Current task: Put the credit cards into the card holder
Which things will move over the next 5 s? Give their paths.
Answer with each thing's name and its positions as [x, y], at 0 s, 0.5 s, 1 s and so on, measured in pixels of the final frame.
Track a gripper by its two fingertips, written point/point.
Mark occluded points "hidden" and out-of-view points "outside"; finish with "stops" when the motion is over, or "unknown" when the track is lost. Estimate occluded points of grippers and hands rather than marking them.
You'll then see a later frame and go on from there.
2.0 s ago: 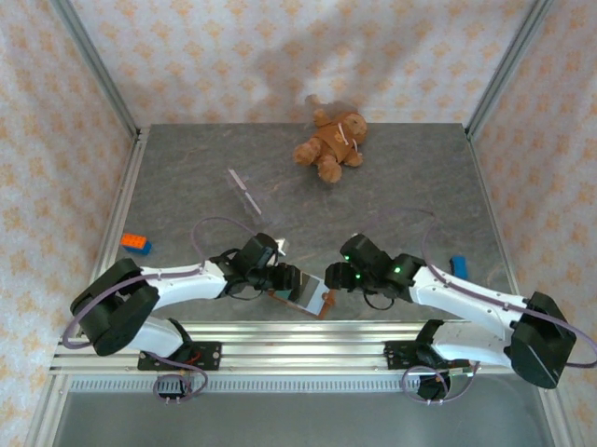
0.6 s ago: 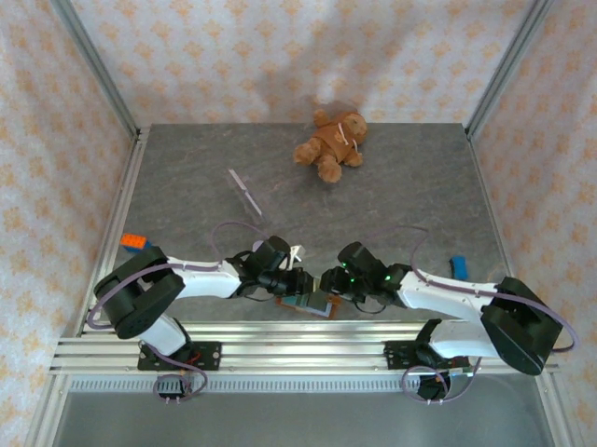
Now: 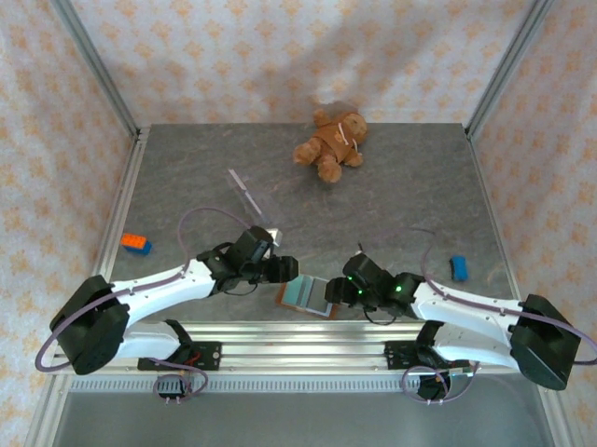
brown leather card holder: [308, 294] [301, 292] [293, 292] [285, 291] [282, 290] [283, 290] [284, 290] [286, 289] stops
dark grey credit card: [319, 295] [312, 294] [304, 292] [295, 289] [293, 288] [293, 288] [293, 288] [293, 288] hidden hidden hidden
robot's left gripper: [281, 270]/[297, 270] [273, 286]/[287, 285] [264, 282]/[279, 281] [247, 289]/[264, 285] [255, 289]/[267, 286] [256, 289]/[268, 286] [257, 289]/[270, 284] [272, 279]/[282, 274] [285, 282]/[297, 277] [284, 282]/[295, 278] [285, 283]/[290, 281]
robot's right gripper: [329, 293]/[349, 297] [321, 297]/[334, 300] [313, 295]/[327, 296] [304, 276]/[312, 276] [293, 283]/[313, 277] [304, 285]/[323, 279] [308, 285]/[315, 284] [306, 286]/[311, 285] [306, 286]/[315, 285] stops

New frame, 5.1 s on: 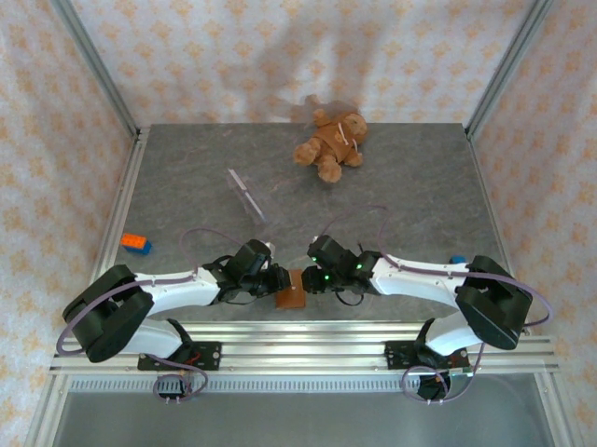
robot's right gripper: [306, 282]/[314, 281] [307, 281]/[307, 281] [300, 283]/[309, 281] [300, 284]/[309, 282] [304, 282]/[304, 282] [299, 284]/[299, 284] [296, 284]/[296, 284] stops

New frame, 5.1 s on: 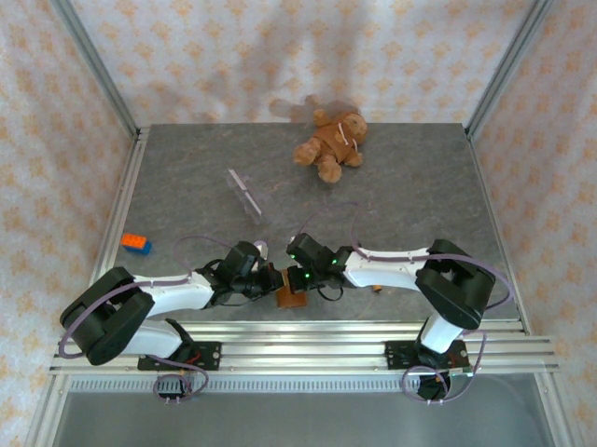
robot's right gripper: [293, 281]/[293, 281] [293, 281]/[293, 281] [294, 283]/[294, 283] [294, 285]/[294, 285] [296, 287]/[296, 287] [296, 287]/[296, 286] [298, 291]/[298, 290] [300, 291]/[300, 291] [298, 287]/[298, 287] stops

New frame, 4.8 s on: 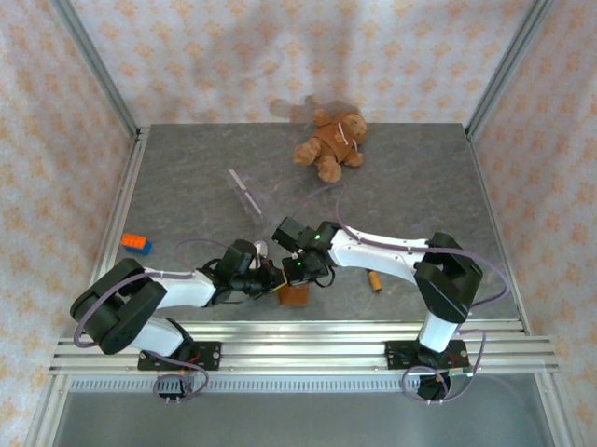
robot's left gripper: [284, 282]/[285, 281] [285, 280]/[286, 280] [285, 280]/[286, 280] [285, 280]/[285, 280] [285, 280]/[285, 280] [284, 279]/[285, 279] [247, 252]/[261, 246] [193, 208]/[232, 209] [181, 221]/[215, 226] [174, 210]/[208, 209] [179, 204]/[212, 203]
robot's right gripper: [296, 280]/[297, 279] [304, 286]/[304, 286] [302, 283]/[302, 283] [300, 282]/[300, 282] [301, 284]/[301, 284] [300, 281]/[301, 281] [309, 244]/[327, 239] [387, 197]/[426, 204] [400, 223]/[435, 227] [405, 213]/[437, 220] [406, 202]/[437, 210]

